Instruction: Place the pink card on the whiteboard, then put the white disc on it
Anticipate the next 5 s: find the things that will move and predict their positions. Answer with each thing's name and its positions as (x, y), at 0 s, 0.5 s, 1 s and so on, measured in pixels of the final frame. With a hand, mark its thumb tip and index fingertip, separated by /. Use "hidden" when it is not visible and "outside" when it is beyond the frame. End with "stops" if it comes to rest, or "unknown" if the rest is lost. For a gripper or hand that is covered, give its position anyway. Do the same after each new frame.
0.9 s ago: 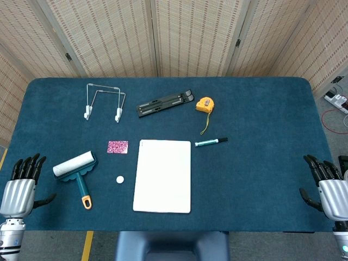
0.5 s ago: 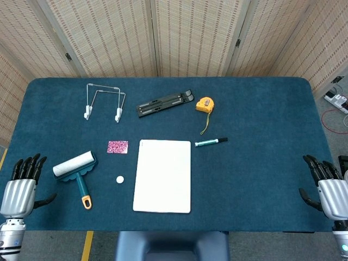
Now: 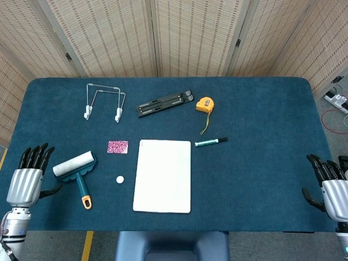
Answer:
pink patterned card: (117, 147) (117, 147) (117, 147) (117, 147) (117, 147) (117, 147) (117, 147) (118, 147) (130, 150) (152, 162) (156, 170)
left robot hand: (62, 184)/(54, 147) (87, 169)/(94, 132) (107, 161)/(113, 132) (116, 156)/(120, 134) (117, 155)/(120, 135) (118, 155)/(121, 137) (119, 155)/(121, 137) (120, 154)/(122, 138) (130, 157)/(134, 141) (150, 169)/(158, 154) (154, 176)/(165, 158)

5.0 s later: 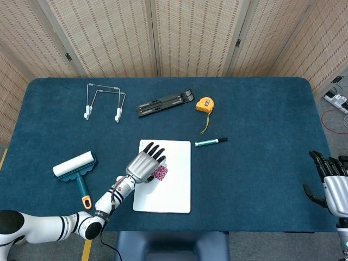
small white disc: (120, 179) hidden hidden (120, 179) (120, 179) (121, 179) (126, 176) (144, 171) (155, 170) (158, 171) (159, 171)
left robot hand: (154, 176)/(165, 158) (135, 177)/(144, 160) (125, 181)/(133, 166) (119, 184)/(127, 169) (120, 183)/(127, 170) (120, 183)/(126, 170) (125, 180)/(131, 167) (143, 176)/(149, 162) (154, 175)/(161, 161) (156, 175)/(167, 156) (126, 163)/(131, 138)
right robot hand: (304, 184)/(309, 152) (300, 184)/(303, 151) (299, 184)/(302, 152) (298, 185)/(301, 152) (298, 185)/(301, 152) (297, 185)/(300, 152) (297, 185)/(300, 153) (300, 185)/(303, 153) (303, 185)/(307, 153) (305, 185)/(309, 153) (306, 185)/(310, 152)

